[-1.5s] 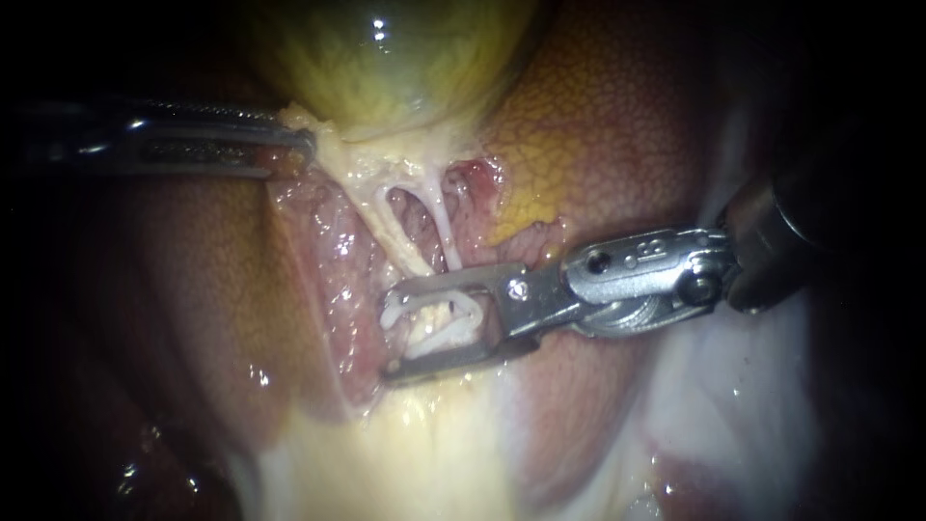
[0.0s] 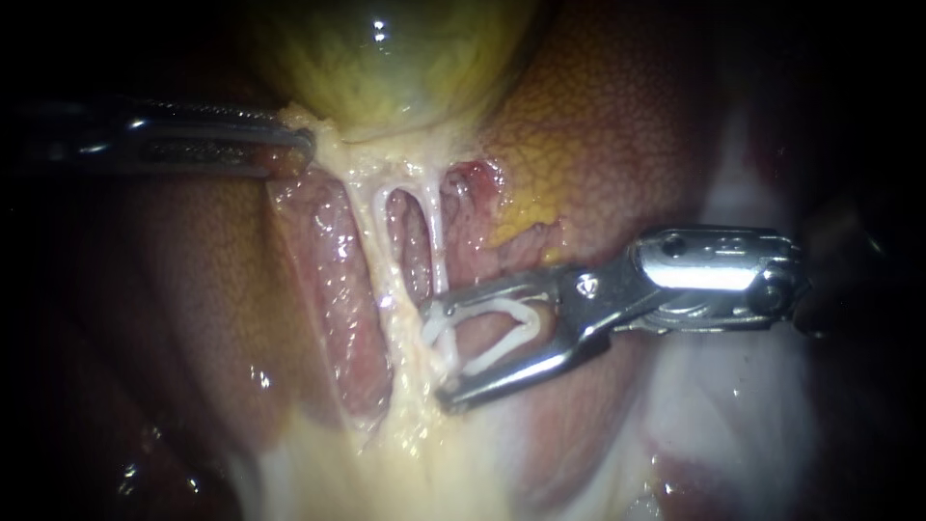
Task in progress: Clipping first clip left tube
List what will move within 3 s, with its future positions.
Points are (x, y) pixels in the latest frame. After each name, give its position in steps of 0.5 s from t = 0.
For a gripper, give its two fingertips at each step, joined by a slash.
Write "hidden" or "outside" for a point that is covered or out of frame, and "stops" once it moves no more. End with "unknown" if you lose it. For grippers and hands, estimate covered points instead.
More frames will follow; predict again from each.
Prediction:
white surgical clip: (480, 331) (474, 320) (462, 317) (440, 328) (421, 344) (410, 384) (405, 397)
right gripper: (428, 305)/(443, 401) (425, 293)/(437, 384) (412, 290)/(426, 379) (387, 304)/(406, 393) (365, 324)/(389, 415) (346, 374)/(374, 456) (340, 392)/(363, 452)

